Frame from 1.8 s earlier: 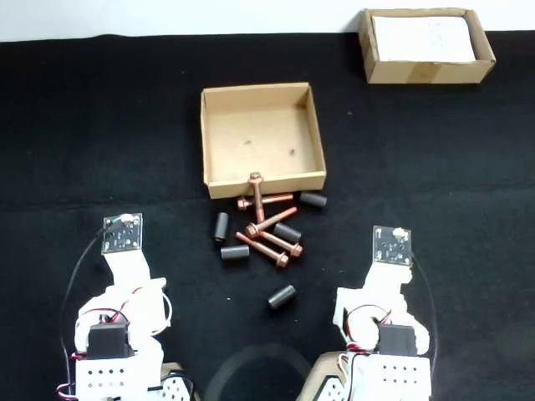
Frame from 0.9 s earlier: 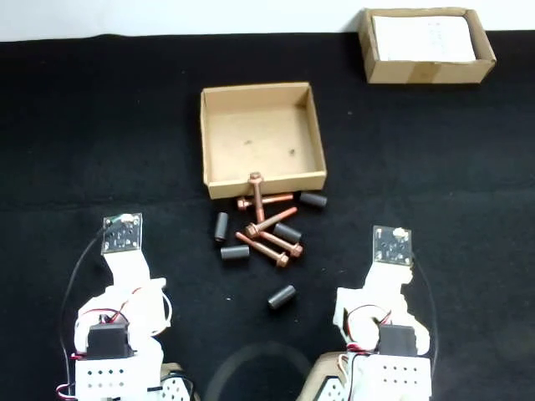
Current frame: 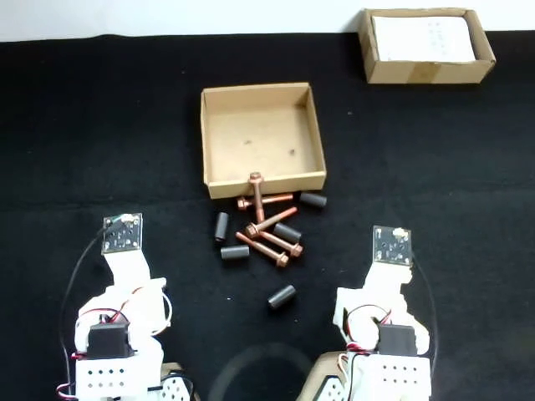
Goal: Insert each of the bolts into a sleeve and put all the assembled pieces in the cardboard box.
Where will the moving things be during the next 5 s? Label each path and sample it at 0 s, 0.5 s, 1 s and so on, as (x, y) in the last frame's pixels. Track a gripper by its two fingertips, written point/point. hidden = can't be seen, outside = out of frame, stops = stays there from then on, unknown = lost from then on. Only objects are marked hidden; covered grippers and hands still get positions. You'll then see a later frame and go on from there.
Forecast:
left gripper: (148, 294)/(153, 294) (148, 294)/(153, 294) (146, 290)/(151, 290) (142, 278)/(148, 278) (151, 270)/(158, 270) (172, 283)/(179, 283) (173, 276)/(180, 276) (175, 259)/(181, 259) (170, 266)/(176, 266) (139, 252)/(145, 252) (86, 262)/(93, 260)
right gripper: (355, 302)/(361, 302) (355, 302)/(361, 302) (355, 302)/(361, 302) (355, 302)/(361, 302) (355, 302)/(361, 302) (356, 298)/(363, 298) (367, 286)/(374, 287) (376, 262)/(383, 264) (299, 292)/(306, 283) (278, 316)/(280, 289) (282, 315)/(277, 286)

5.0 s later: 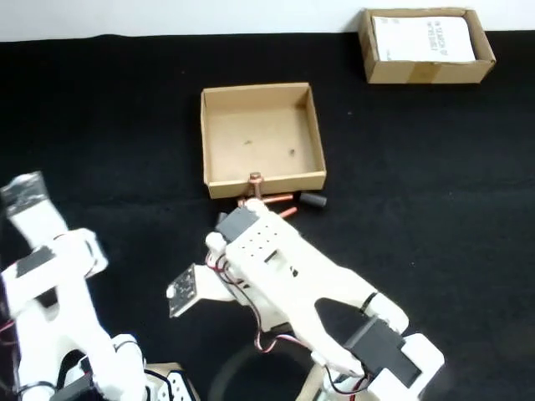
left gripper: (86, 262)/(93, 260) (54, 273)/(60, 268) (54, 273)/(60, 268) (56, 271)/(62, 266) (58, 269)/(64, 265) (82, 261)/(89, 258) (135, 235)/(142, 236) (191, 233)/(189, 244) (245, 233)/(235, 252) (280, 236)/(268, 259) (289, 234)/(277, 257)
right gripper: (282, 315)/(277, 286) (285, 309)/(276, 286) (284, 304)/(278, 289) (282, 287)/(278, 272) (279, 270)/(277, 255) (272, 210)/(283, 198) (362, 261)/(378, 256) (400, 300)/(416, 301) (432, 328)/(449, 334) (437, 320)/(454, 326) (438, 319)/(454, 325)

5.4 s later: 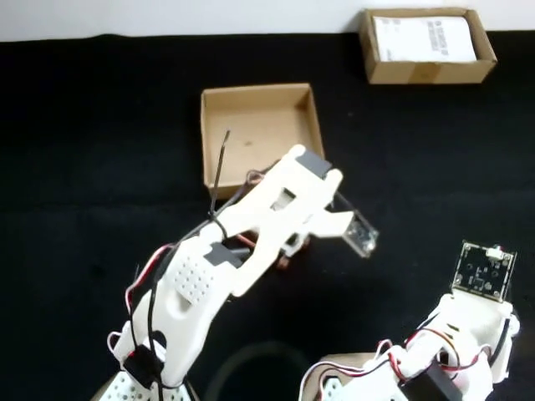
black sleeve 1: hidden hidden hidden hidden (315, 208) (293, 223) hidden (292, 228) (292, 228) hidden hidden
copper bolt 1: (284, 238) hidden hidden hidden (249, 131) (260, 150) (285, 168) (291, 181) (294, 185) (295, 195) (296, 210)
copper bolt 3: (263, 251) (267, 246) (283, 235) (283, 235) (283, 235) hidden hidden (283, 235) stops
left gripper: (293, 231)/(285, 251) (293, 234)/(290, 243) (301, 206)/(303, 215) (297, 171)/(304, 180) (242, 125)/(256, 130) (251, 140)/(270, 147) (276, 155)/(298, 164) (281, 167)/(304, 176) (285, 172)/(307, 181) (287, 180)/(308, 192) (271, 191)/(303, 208)
right gripper: (436, 317)/(452, 322) (437, 317)/(454, 322) (426, 304)/(443, 307) (381, 266)/(398, 265) (307, 216)/(325, 211) (283, 226)/(302, 218) (268, 232)/(288, 223) (278, 230)/(297, 221) (280, 229)/(299, 221) (281, 229)/(300, 221) (285, 229)/(304, 221)

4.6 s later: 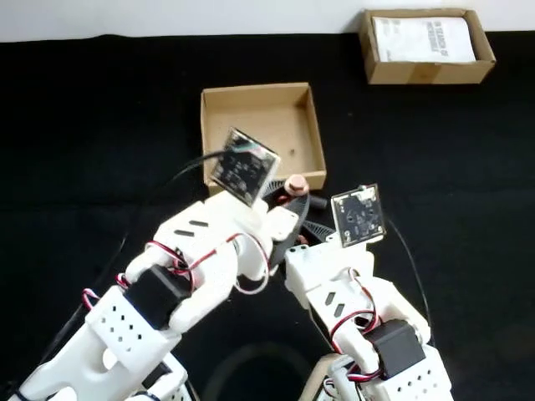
black sleeve 1: hidden hidden (307, 218) (345, 172) hidden hidden hidden hidden hidden hidden hidden
copper bolt 1: (295, 197) (297, 213) (307, 214) (342, 156) (324, 108) hidden hidden hidden (247, 180) stops
left gripper: (287, 182)/(308, 195) (267, 194)/(302, 212) (230, 200)/(277, 219) (137, 191)/(185, 193) (106, 214)/(139, 206) (119, 226)/(142, 220) (121, 216)/(140, 216) stops
right gripper: (281, 229)/(300, 221) (286, 229)/(305, 221) (298, 217)/(318, 209) (330, 157)/(353, 154) (308, 122)/(325, 116) (274, 146)/(282, 132) (267, 177)/(270, 158) (262, 211)/(265, 190) (257, 245)/(260, 221) (251, 260)/(253, 235) (243, 263)/(245, 238)

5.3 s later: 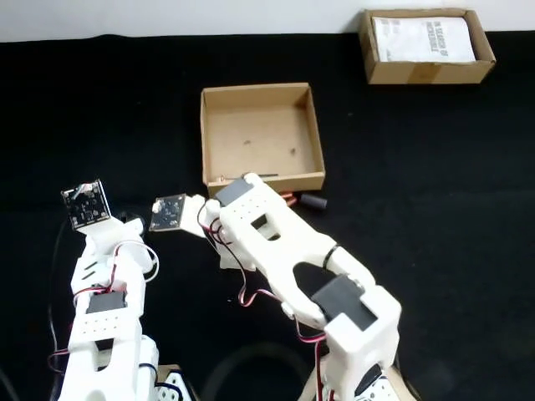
black sleeve 2: hidden hidden hidden hidden hidden (379, 247) (386, 261) (384, 264) (380, 266) stops
left gripper: (120, 217)/(139, 219) (120, 217)/(139, 219) (120, 217)/(139, 219) (138, 220)/(157, 222) (166, 215)/(189, 214) (200, 209)/(227, 205) (236, 205)/(262, 200) (239, 197)/(261, 193) (233, 194)/(255, 191) (231, 192)/(252, 188) (230, 191)/(250, 187)
right gripper: (239, 264)/(240, 240) (238, 261)/(239, 245) (238, 231)/(240, 216) (256, 182)/(265, 169) (315, 213)/(329, 205) (370, 258)/(389, 253) (373, 267)/(395, 264) (372, 271)/(393, 267) (369, 272)/(390, 267) (368, 270)/(389, 265) (368, 268)/(389, 264)

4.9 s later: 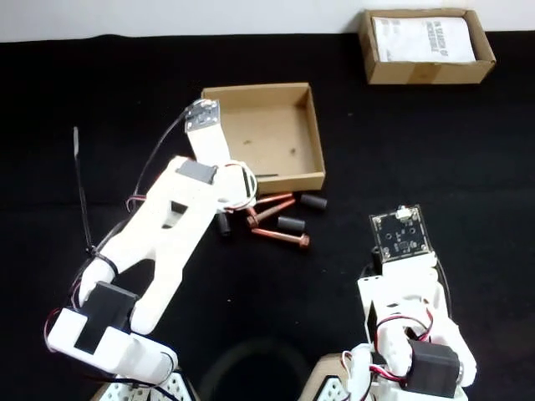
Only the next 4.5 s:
black sleeve 2: (379, 262) (379, 261) (380, 257) (358, 236) (312, 213) (286, 217) (291, 216) (292, 216) (300, 213) (300, 213)
copper bolt 2: (245, 196) (242, 200) (236, 198) (236, 177) (249, 159) (269, 154) (286, 159) (295, 148) (294, 157) (294, 157)
copper bolt 4: (271, 213) (266, 217) (258, 226) (254, 229) (254, 229) (254, 229) hidden (254, 229) hidden hidden
left gripper: (230, 190)/(250, 186) (231, 192)/(247, 189) (227, 185)/(239, 183) (225, 164)/(242, 167) (238, 146)/(261, 154) (259, 140)/(281, 150) (276, 145)/(297, 155) (286, 134)/(309, 142) (283, 144)/(308, 150) (283, 144)/(308, 150)
right gripper: (368, 268)/(389, 264) (368, 267)/(389, 262) (369, 262)/(390, 258) (345, 241)/(367, 238) (298, 217)/(322, 214) (273, 220)/(296, 214) (278, 221)/(300, 212) (279, 221)/(301, 212) (287, 219)/(308, 211) (287, 219)/(308, 211)

